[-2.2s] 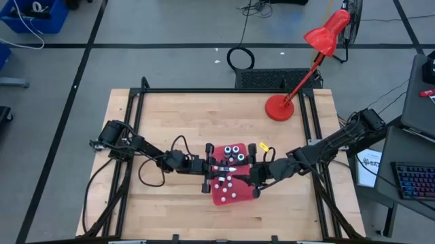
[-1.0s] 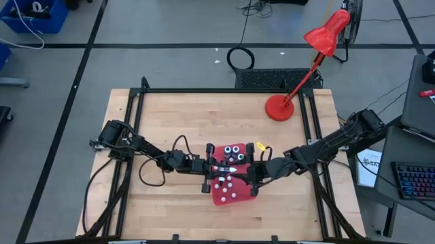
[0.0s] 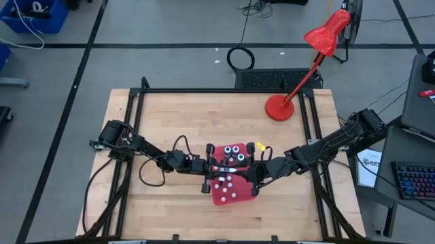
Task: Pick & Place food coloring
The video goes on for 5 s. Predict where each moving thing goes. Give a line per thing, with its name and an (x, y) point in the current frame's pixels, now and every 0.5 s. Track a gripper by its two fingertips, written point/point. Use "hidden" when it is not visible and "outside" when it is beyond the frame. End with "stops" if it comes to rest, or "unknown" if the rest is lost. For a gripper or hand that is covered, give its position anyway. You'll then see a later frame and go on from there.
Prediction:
white bottle cap: (232, 169) (241, 178) (242, 183) hidden hidden hidden hidden hidden (241, 193) stops
robot's left gripper: (231, 168)/(231, 171) (227, 166)/(226, 178) (225, 159)/(227, 172) (224, 157)/(227, 170) (225, 158)/(227, 171) (225, 158)/(227, 171) (225, 158)/(227, 171) (225, 159)/(227, 172) (192, 144)/(201, 153) (181, 142)/(183, 152) (180, 135)/(181, 145)
robot's right gripper: (229, 169)/(229, 167) (239, 179)/(238, 176) (241, 185)/(240, 183) (241, 192)/(240, 191) (237, 194)/(236, 192) (238, 194)/(237, 192) (239, 197)/(236, 190) (240, 195)/(238, 187) (278, 168)/(276, 159) (298, 150)/(295, 142) (307, 138)/(304, 130)

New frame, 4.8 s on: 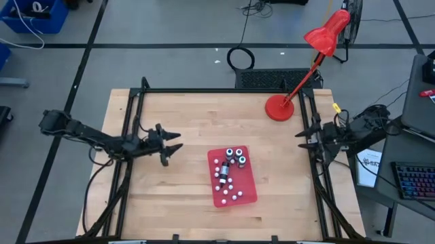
robot's left gripper: (182, 135)/(184, 145) (174, 133)/(176, 143) (169, 134)/(170, 143) stops
robot's right gripper: (300, 142)/(298, 134) (305, 140)/(302, 132) (291, 153)/(289, 144) (283, 156)/(282, 147) (276, 138)/(277, 131) stops

